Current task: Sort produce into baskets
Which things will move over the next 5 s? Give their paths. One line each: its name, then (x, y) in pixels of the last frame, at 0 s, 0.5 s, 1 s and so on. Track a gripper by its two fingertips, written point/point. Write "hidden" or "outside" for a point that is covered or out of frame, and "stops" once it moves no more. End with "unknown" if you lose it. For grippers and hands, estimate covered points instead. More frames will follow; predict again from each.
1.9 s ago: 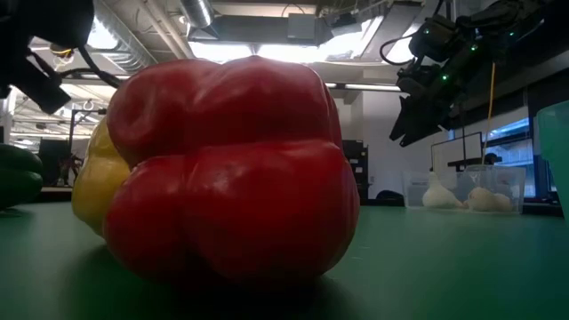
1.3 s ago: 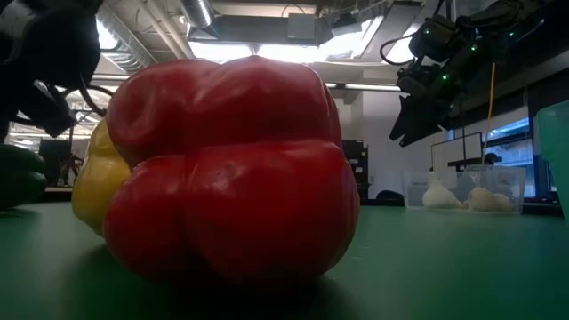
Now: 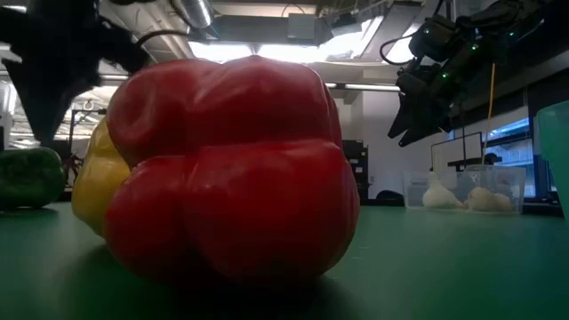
left gripper: (42, 145)/(49, 147) (18, 139)/(52, 144) (0, 111)/(0, 108) (0, 116)/(3, 116) (9, 145)/(46, 132) (7, 167)/(34, 165) (5, 177)/(25, 172) (3, 180)/(15, 174) (20, 148)/(28, 145) (30, 110)/(35, 109) (5, 123)/(6, 119)
right gripper: (389, 137)/(399, 146) (388, 136)/(398, 145) (388, 136)/(397, 145) (388, 136)/(397, 145) (386, 135)/(396, 143) (386, 135)/(396, 143) (386, 135)/(396, 143) (386, 135)/(396, 143) (386, 135)/(396, 143) (376, 119)/(383, 134) (353, 100)/(354, 122)

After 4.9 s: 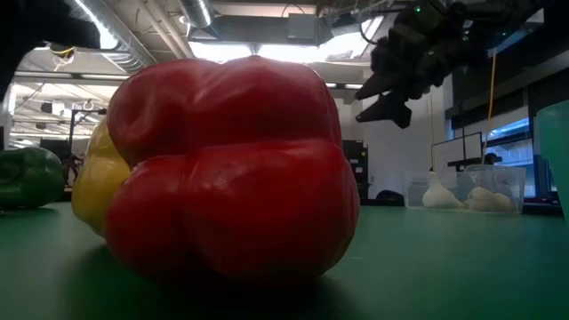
green bell pepper: (25, 179) (25, 179) (20, 179) (76, 176) hidden hidden (80, 177) (80, 177) (80, 177) hidden hidden
left gripper: (0, 117)/(0, 113) (23, 144)/(31, 145) (32, 185)/(43, 180) (124, 153)/(144, 152) (131, 160)/(156, 160) (127, 169)/(154, 169) (150, 152)/(172, 152) (104, 147)/(118, 146) (89, 161)/(101, 158) (169, 163)/(187, 160) (198, 128)/(221, 128)
right gripper: (355, 97)/(356, 119) (347, 111)/(349, 132) (348, 108)/(349, 132) (348, 108)/(349, 132) (348, 109)/(349, 132) stops

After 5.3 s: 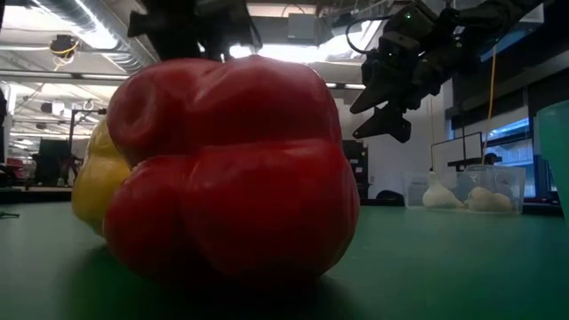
left gripper: (182, 120)/(213, 120) (195, 142)/(221, 142) (199, 158)/(222, 158) (174, 150)/(197, 147) (160, 149)/(189, 144) (165, 164)/(194, 160) (172, 173)/(199, 169) (178, 173)/(204, 169) (189, 154)/(214, 149) (205, 127)/(226, 123) (213, 117)/(231, 113)
right gripper: (350, 110)/(353, 135) (351, 112)/(353, 136) (346, 113)/(349, 136) (318, 115)/(323, 134) (278, 117)/(286, 133) (252, 139)/(262, 153) (241, 159)/(253, 171) (236, 173)/(249, 182) (229, 145)/(243, 154) (229, 120)/(242, 129) (233, 112)/(245, 121)

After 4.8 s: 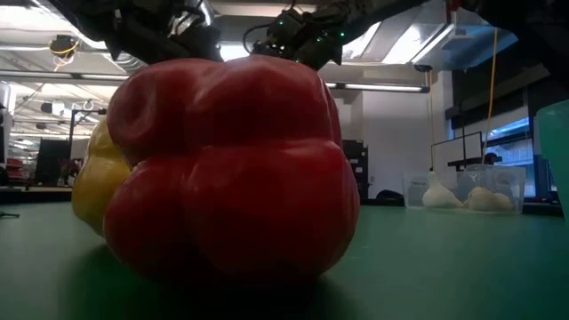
yellow bell pepper: (126, 178) (126, 178) (126, 178) (126, 178) (126, 178) (126, 178) (126, 178) (126, 178) (126, 178) (135, 179) (169, 182)
red bell pepper: (232, 171) (232, 171) (232, 171) (232, 171) (232, 171) (232, 171) (232, 171) (232, 171) (232, 171) (235, 171) (250, 172)
left gripper: (213, 111)/(231, 107) (212, 126)/(231, 121) (210, 141)/(231, 136) (209, 117)/(231, 110) (174, 77)/(210, 61) (133, 85)/(183, 66) (132, 124)/(178, 109) (144, 162)/(185, 148) (148, 180)/(192, 171) (154, 188)/(198, 179) (166, 190)/(210, 181)
right gripper: (233, 107)/(244, 116) (234, 120)/(246, 129) (235, 133)/(248, 141) (244, 103)/(257, 116) (286, 28)/(279, 50) outside outside outside outside outside outside

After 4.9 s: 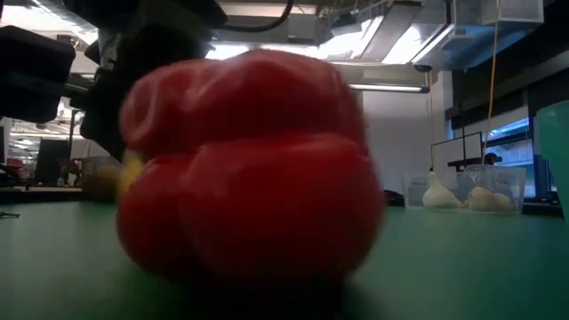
red bell pepper: (249, 172) (256, 172) (263, 172) stops
left gripper: (164, 191)/(209, 182) (173, 184)/(216, 178) (182, 178)/(222, 173) (177, 156)/(212, 149) (172, 133)/(202, 125) (176, 127)/(203, 120) (183, 136)/(210, 132) (169, 124)/(196, 120) (159, 131)/(199, 117) (153, 157)/(205, 142) (154, 184)/(212, 171)

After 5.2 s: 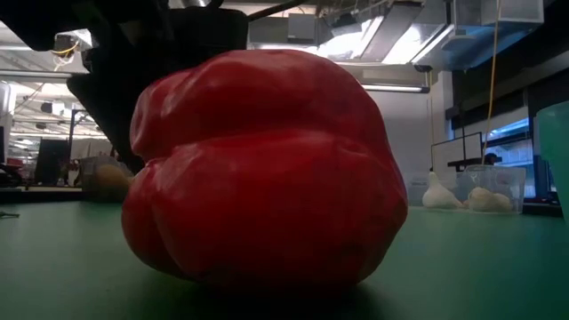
left gripper: (156, 191)/(213, 178) (181, 169)/(229, 162) (210, 149)/(246, 145) (228, 142)/(256, 138) (231, 153)/(258, 148) (231, 160)/(258, 156) (231, 157)/(261, 152) (231, 124)/(262, 116) (224, 80)/(282, 45) (231, 86)/(288, 63) (233, 117)/(302, 107)

